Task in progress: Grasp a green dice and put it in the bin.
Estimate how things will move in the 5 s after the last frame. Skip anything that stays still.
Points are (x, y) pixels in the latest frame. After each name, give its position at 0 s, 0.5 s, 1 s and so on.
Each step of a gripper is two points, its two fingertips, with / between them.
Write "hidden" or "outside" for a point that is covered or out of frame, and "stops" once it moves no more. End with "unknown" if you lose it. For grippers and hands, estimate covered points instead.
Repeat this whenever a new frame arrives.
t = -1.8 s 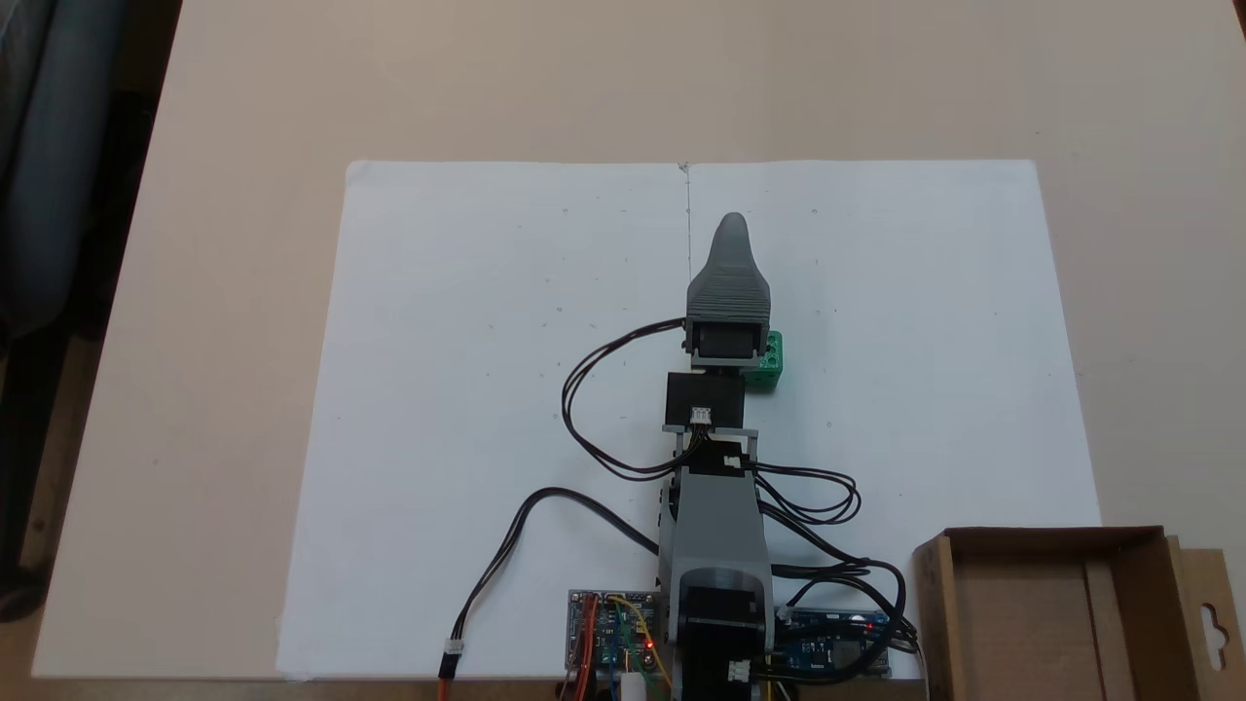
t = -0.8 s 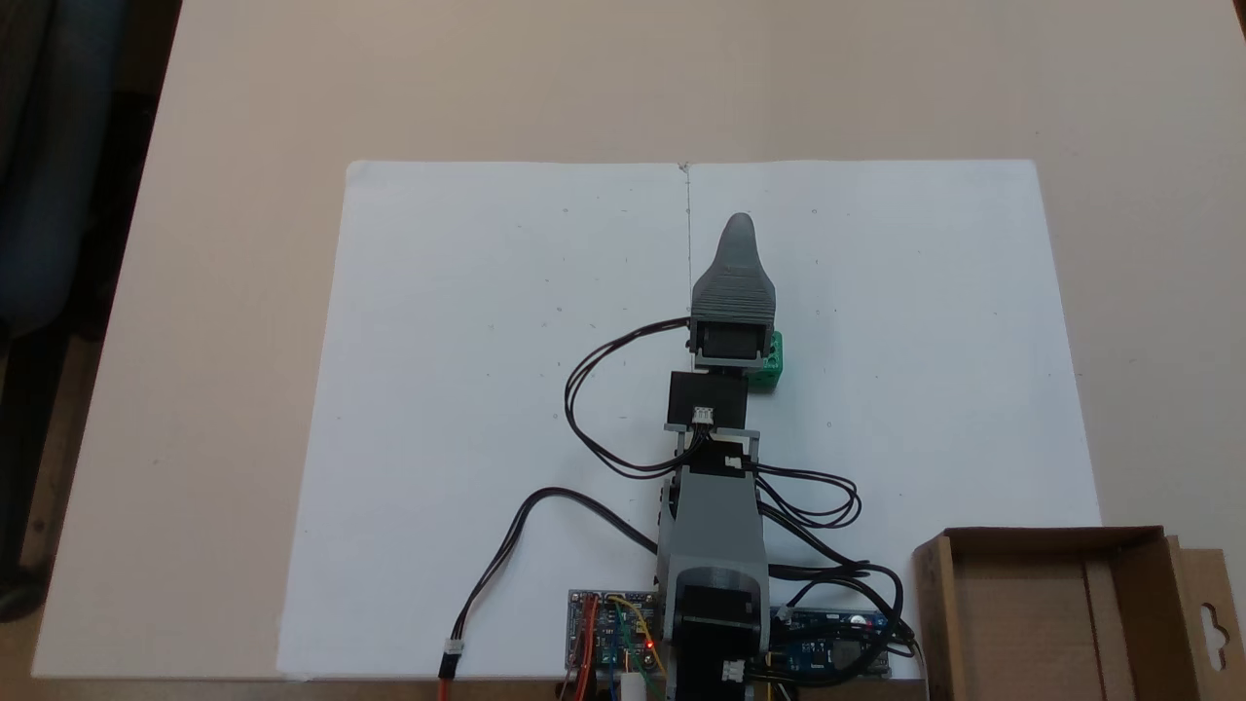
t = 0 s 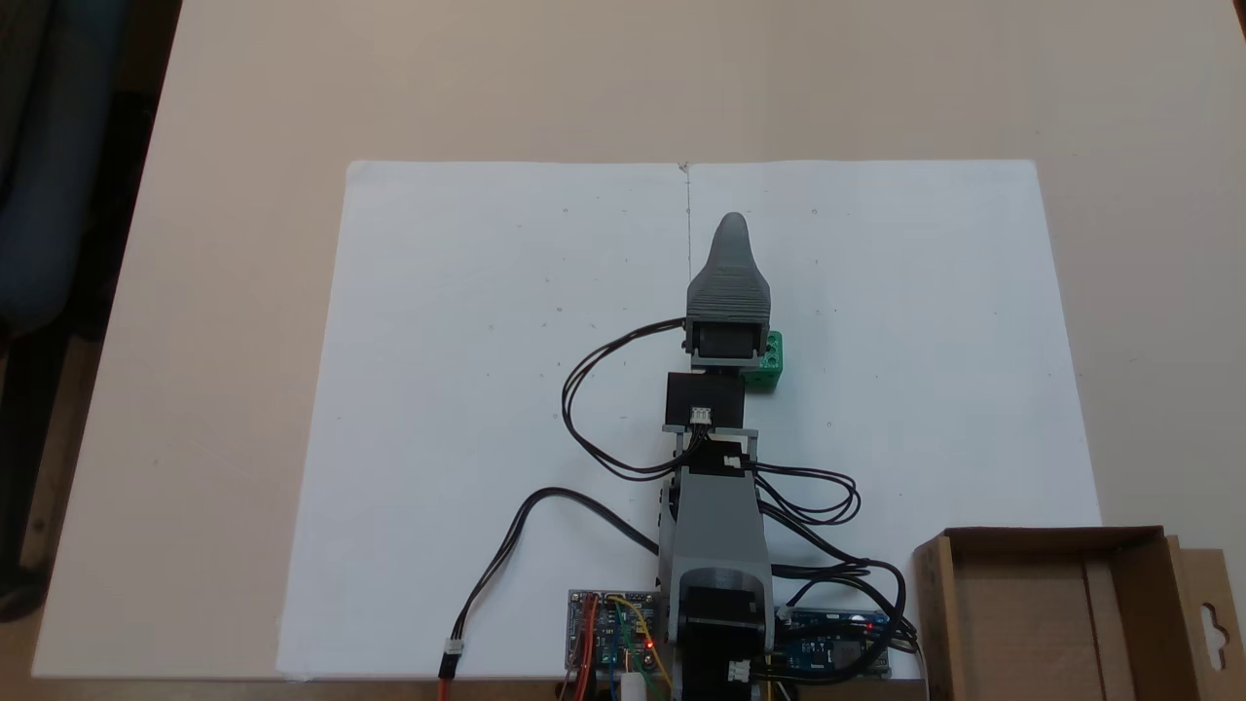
gripper: (730, 228)/(724, 231) (723, 197)/(716, 224) (728, 101)/(721, 160) (701, 145)/(699, 221) (702, 262)/(706, 338) (750, 242)/(748, 316) (759, 234)/(758, 309) (739, 309)/(739, 383) (751, 272)/(750, 344) (763, 268)/(763, 340) (768, 276)/(769, 346)

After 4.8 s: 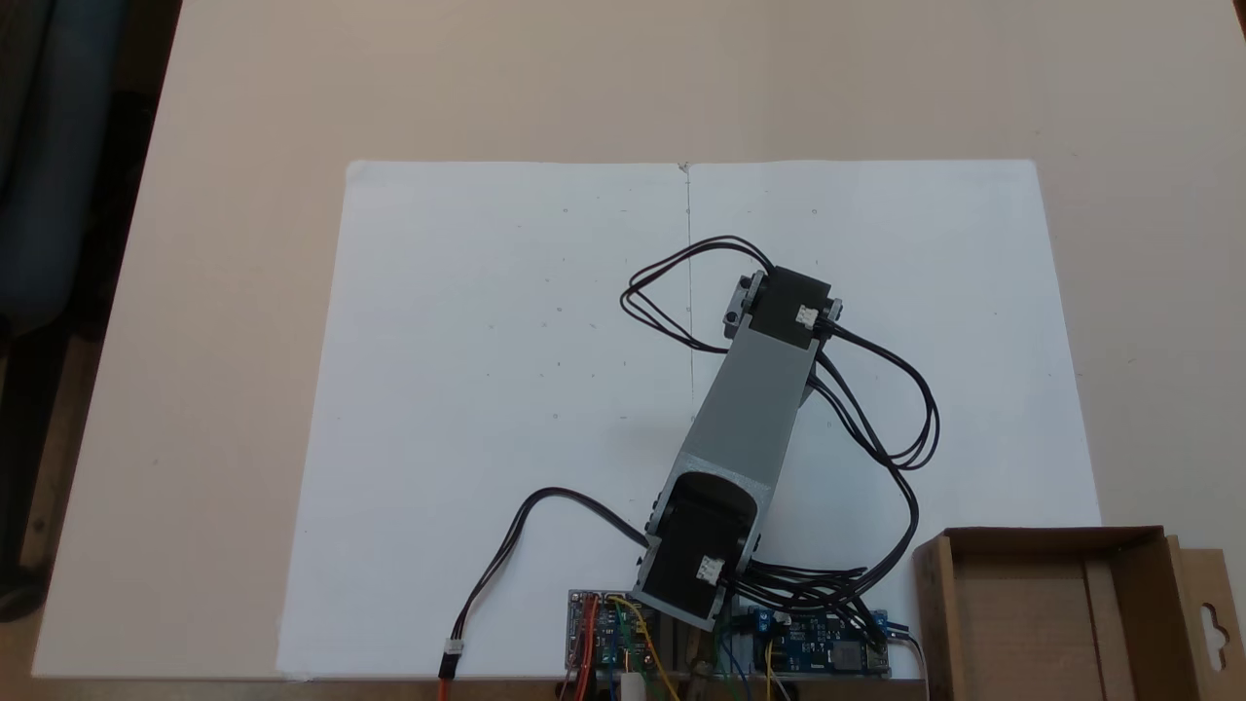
gripper: (770, 272)/(770, 344) (763, 277)/(765, 346) (766, 272)/(767, 340) (764, 278)/(766, 344) (762, 287)/(763, 349) (760, 301)/(762, 353) (763, 317)/(763, 349) (767, 298)/(768, 330) (943, 195)/(927, 233) (1166, 496)/(1118, 511) (1201, 605)/(1118, 610)

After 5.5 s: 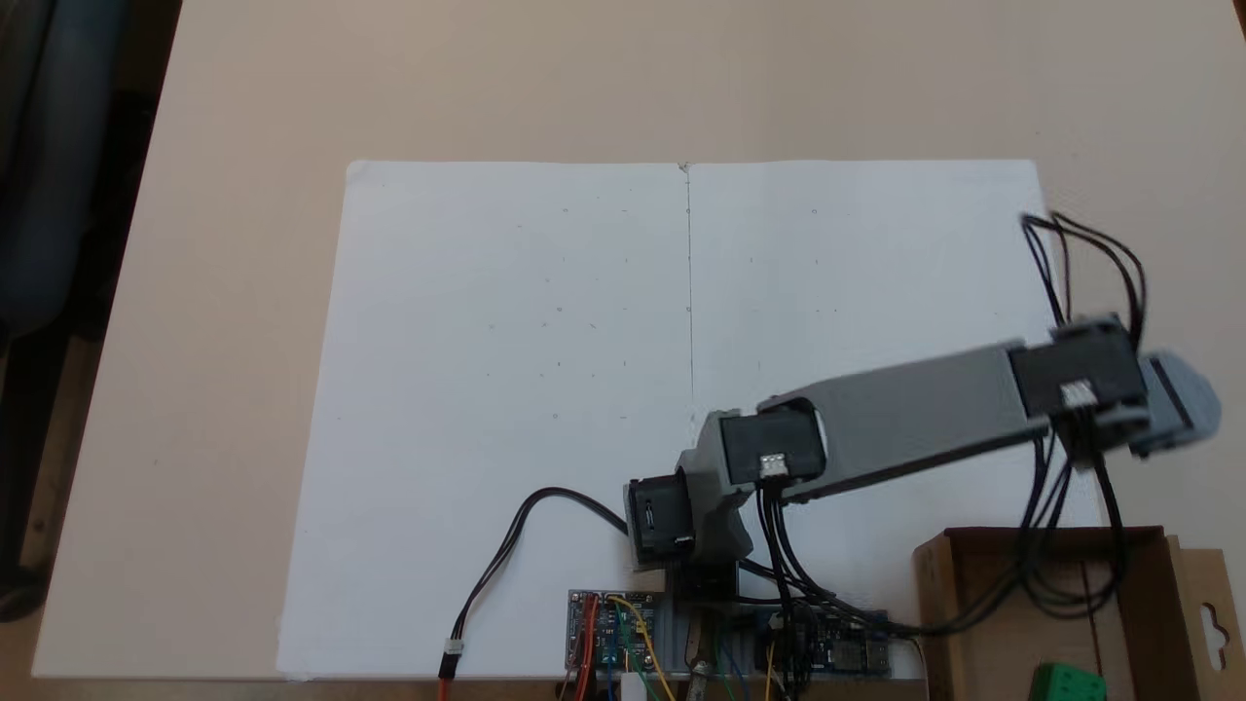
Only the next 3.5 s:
gripper: outside/(1164, 407) (942, 49)/(900, 129) (749, 97)/(737, 174) (705, 177)/(700, 242) (703, 223)/(697, 275) (707, 221)/(700, 258) (717, 223)/(707, 232) (720, 232)/(710, 230)

